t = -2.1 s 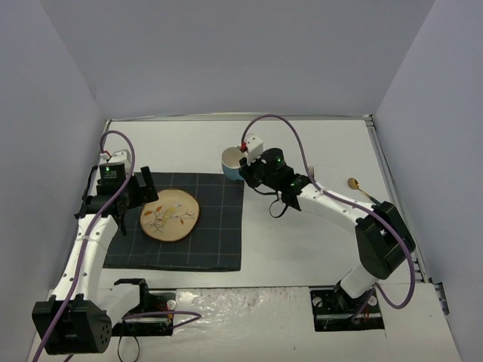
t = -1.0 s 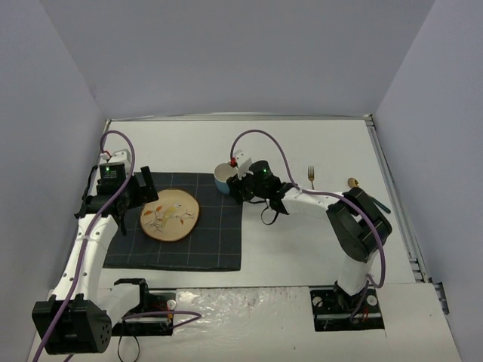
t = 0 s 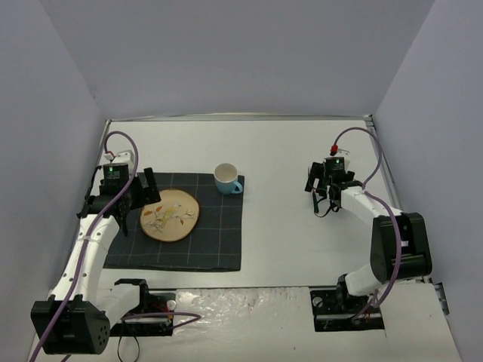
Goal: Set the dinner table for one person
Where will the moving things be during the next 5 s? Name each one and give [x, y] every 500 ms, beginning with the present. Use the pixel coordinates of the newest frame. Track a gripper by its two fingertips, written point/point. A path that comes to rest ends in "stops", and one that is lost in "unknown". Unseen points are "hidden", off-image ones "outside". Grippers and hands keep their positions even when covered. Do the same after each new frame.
gold fork with green handle: [313, 189] [313, 189] [310, 190] [291, 198] [262, 215] [260, 217] [260, 217] [260, 217] [259, 217] [258, 216] hidden
robot's left gripper: [128, 201]/[157, 194] [130, 201]/[158, 195] [130, 201]/[158, 195] [130, 201]/[158, 195] [133, 201]/[161, 194] [174, 197]/[203, 195] [237, 205]/[264, 207] [251, 216]/[269, 218] [259, 220]/[265, 221] [254, 211]/[256, 211] [186, 191]/[189, 191]
robot's right gripper: [311, 186]/[334, 192] [308, 193]/[327, 197] [311, 184]/[318, 185] [294, 192]/[296, 192] [258, 208]/[262, 209] [263, 188]/[289, 192] [311, 176]/[339, 187] [316, 181]/[345, 192] [317, 183]/[346, 194] [318, 183]/[347, 194] [311, 178]/[341, 186]

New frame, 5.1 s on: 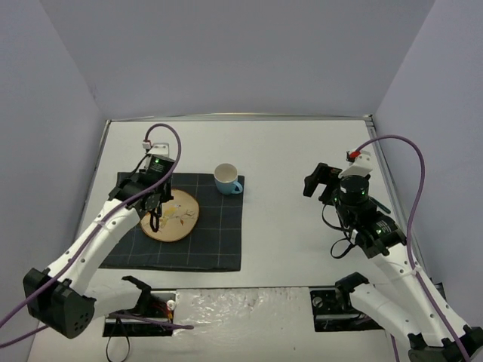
gold fork with green handle: hidden hidden [124, 207] [125, 212] [122, 217] [120, 219] [120, 219] [119, 219] hidden hidden hidden
robot's left gripper: [160, 191]/[163, 191] [120, 204]/[123, 204] [123, 214]/[126, 214] [125, 220]/[128, 220] [118, 222]/[121, 222] [114, 224]/[120, 224] [100, 218]/[122, 218] [98, 173]/[131, 173] [134, 178]/[166, 180] [142, 186]/[173, 190] [143, 185]/[174, 191]
robot's right gripper: [306, 178]/[336, 184] [293, 178]/[321, 181] [291, 182]/[319, 182] [291, 183]/[319, 183] [292, 183]/[320, 183] [292, 183]/[320, 183] [291, 183]/[320, 183] [294, 182]/[323, 185] [328, 178]/[354, 191] [348, 179]/[373, 192] [353, 181]/[379, 186]

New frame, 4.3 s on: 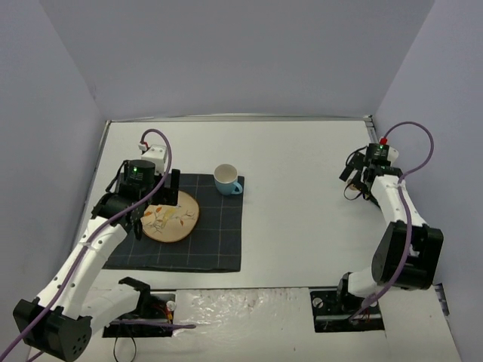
gold spoon with green handle: [369, 195] [369, 195] [369, 195] [369, 195] [369, 195] [369, 195] [369, 195] [359, 197] [329, 196] [311, 196] [303, 198]
robot's right gripper: [346, 179]/[371, 193] [354, 181]/[380, 188] [347, 189]/[371, 191] [349, 194]/[363, 195] [342, 190]/[351, 191] [347, 184]/[368, 183] [355, 190]/[375, 191] [357, 191]/[362, 191] [324, 189]/[325, 189] [303, 191]/[310, 192] [304, 195]/[306, 195]

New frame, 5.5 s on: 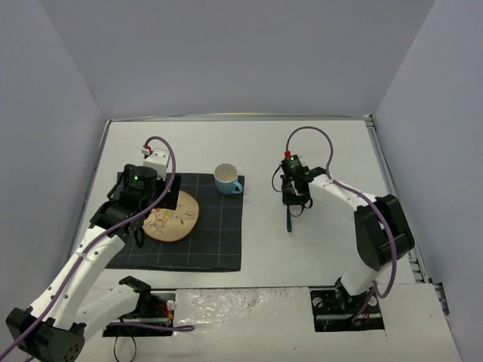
gold spoon with green handle: [288, 207] [232, 216] [225, 221] stops
robot's left gripper: [140, 186]/[171, 192] [113, 190]/[148, 188] [102, 198]/[137, 192] [102, 198]/[137, 191] [102, 198]/[137, 192] [102, 198]/[137, 192] [102, 198]/[137, 192] [89, 196]/[127, 189] [64, 218]/[105, 210] [63, 230]/[103, 220] [70, 230]/[108, 220]
robot's right gripper: [287, 203]/[289, 203] [232, 210]/[234, 210] [223, 217]/[225, 217] [228, 221]/[230, 221] [228, 221]/[230, 221] [228, 220]/[231, 220] [222, 214]/[235, 214] [265, 169]/[296, 172] [350, 179]/[384, 190] [364, 189]/[399, 202] [364, 190]/[399, 201]

